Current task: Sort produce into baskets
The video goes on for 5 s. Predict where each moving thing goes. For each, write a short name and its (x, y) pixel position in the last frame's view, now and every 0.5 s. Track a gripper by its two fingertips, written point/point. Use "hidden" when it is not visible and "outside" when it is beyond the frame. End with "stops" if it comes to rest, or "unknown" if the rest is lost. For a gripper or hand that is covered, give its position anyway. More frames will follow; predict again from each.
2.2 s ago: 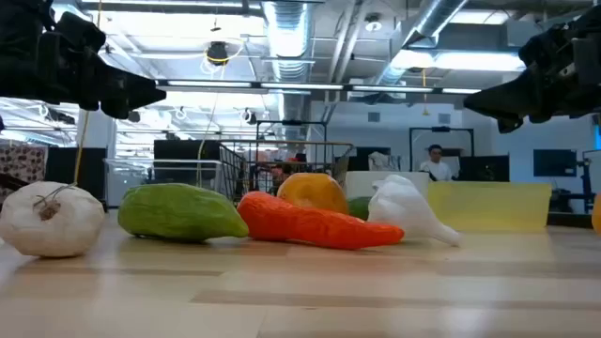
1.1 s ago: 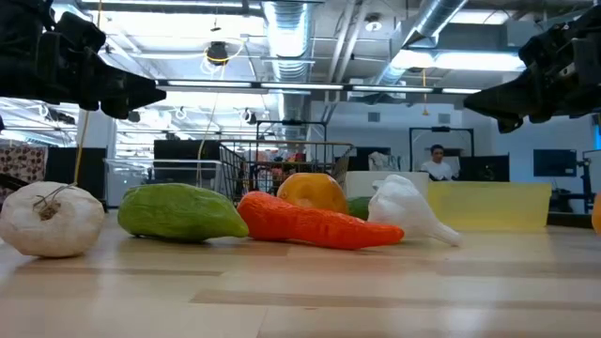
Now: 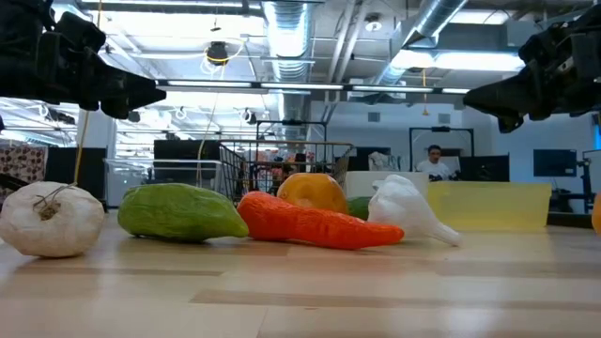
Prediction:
orange tangerine: (599, 214) (599, 214) (599, 214) (599, 214) (599, 214) (599, 214) (599, 214) (598, 214) (597, 213) (564, 177) (524, 132)
robot's right gripper: (466, 98)/(462, 103) (465, 94)/(457, 111) (481, 21)/(463, 53) outside/(446, 22) outside/(464, 36) outside/(584, 83) outside outside outside outside (522, 121)/(497, 123)

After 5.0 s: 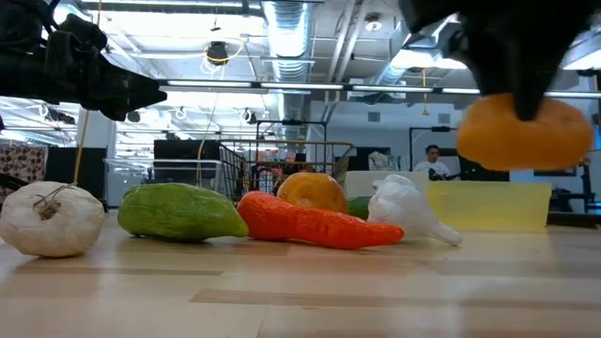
orange tangerine: (524, 132) (471, 121) (455, 125) (477, 149) (478, 154) (473, 186) (467, 207) stops
robot's left gripper: (165, 96)/(159, 87) (165, 96)/(159, 87) (165, 96)/(159, 87) (165, 96)/(159, 87) (165, 96)/(159, 87) (165, 96)/(159, 86) (159, 90)/(147, 76) (132, 73)/(107, 50) (64, 82)/outside outside outside
robot's right gripper: (522, 121)/(497, 123) (460, 119)/(449, 116) (456, 117)/(456, 111) (471, 149)/(473, 141) (472, 151)/(474, 142) (471, 152)/(475, 141) stops

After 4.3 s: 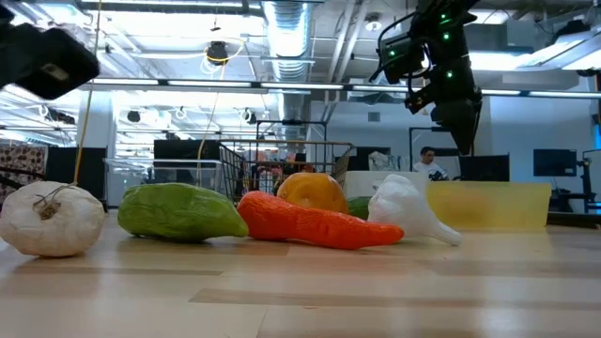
slim carrot: hidden hidden hidden hidden (5, 171) (111, 137) (244, 94) (268, 130) (274, 166) (277, 201) hidden
robot's left gripper: outside outside outside outside outside (159, 85)/(148, 82) (268, 87)/(268, 88) (292, 118)/(293, 121) (297, 121)/(302, 130) (304, 89)/(310, 96) (274, 58)/(278, 56)
robot's right gripper: (467, 153)/(471, 142) (467, 153)/(472, 143) (466, 153)/(471, 143) (465, 151)/(466, 141) (464, 146)/(464, 136) (440, 138)/(444, 131) (385, 106)/(395, 114) (346, 64)/(360, 86) (337, 48)/(352, 77) (338, 16)/(350, 58) (304, 117)/(323, 143)

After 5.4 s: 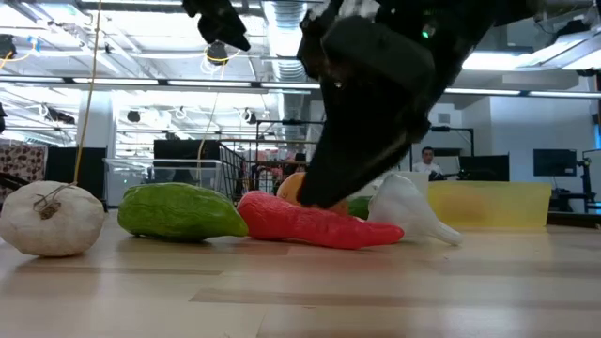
thick carrot: (314, 223) (312, 222) (311, 221) (309, 220) (298, 113) (300, 94) (302, 127) (294, 169) (287, 197) (285, 206) (285, 206)
white long-stemmed garlic bulb: (407, 211) (416, 212) (425, 213) (433, 213) stops
robot's left gripper: (248, 48)/(244, 34) (228, 74)/(220, 60) (213, 94)/(204, 78) (209, 91)/(199, 75) (209, 91)/(200, 75) (209, 91)/(200, 75) (208, 91)/(199, 75) (206, 90)/(193, 72) (201, 85)/(178, 58) (206, 119)/(172, 96) (212, 178)/(159, 162)
robot's right gripper: (309, 203)/(326, 207) (316, 212)/(332, 212) (315, 229)/(329, 227) (319, 228)/(324, 228) (308, 103)/(313, 110) (302, 105)/(308, 108) (304, 125)/(311, 127) (298, 123)/(307, 129) (294, 121)/(311, 131) stops

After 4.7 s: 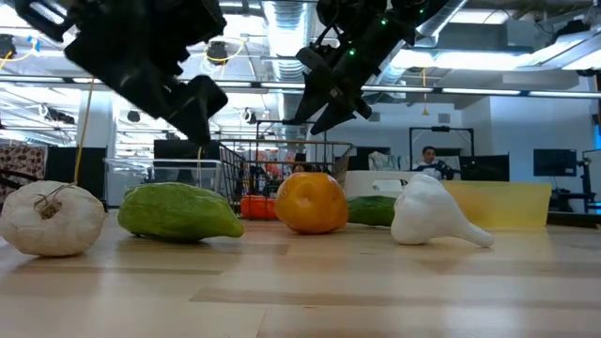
light green gourd: (177, 213) (181, 213) (184, 212) (190, 198) (186, 155) (175, 118) (175, 129) (180, 157) (175, 174) (170, 190) (167, 200)
robot's left gripper: (206, 141)/(164, 117) (206, 201)/(153, 193) (197, 216)/(152, 219) (193, 211)/(168, 213) (203, 146)/(183, 150) (178, 109)/(167, 112) (174, 130)/(172, 134) (177, 154)/(176, 161) (174, 146)/(172, 156) (177, 106)/(181, 107) (165, 89)/(167, 83)
robot's right gripper: (296, 123)/(312, 133) (296, 123)/(313, 133) (298, 117)/(314, 128) (341, 78)/(352, 93) (374, 80)/(381, 91) (377, 76)/(385, 88) (382, 68)/(388, 84) (382, 56)/(387, 77) (393, 144)/(400, 143) (401, 203)/(409, 191) (408, 217)/(416, 205)

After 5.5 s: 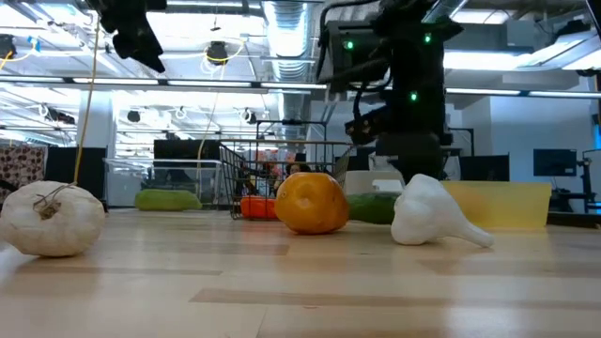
green cucumber: (384, 208) (337, 135) (289, 62) (254, 36) (242, 16) (240, 10) (238, 14) (219, 40) (185, 108) (187, 140) (189, 171)
robot's left gripper: (163, 71)/(161, 56) (158, 56)/(153, 38) (164, 68)/(157, 46) (206, 67)/(201, 45) (228, 24)/outside (248, 11)/outside (247, 6)/outside (229, 53)/(233, 45) (187, 112)/(194, 118) (180, 142)/(187, 152) (178, 147)/(188, 161)
robot's right gripper: (422, 213)/(425, 207) (425, 136)/(429, 140) (321, 51)/(328, 65) (272, 51)/(279, 65) (248, 18)/(255, 33) (245, 11)/(251, 26) (243, 8)/(253, 30) (255, 22)/(266, 48) (294, 35)/(299, 62) (343, 24)/(342, 58) (388, 95)/(387, 111)

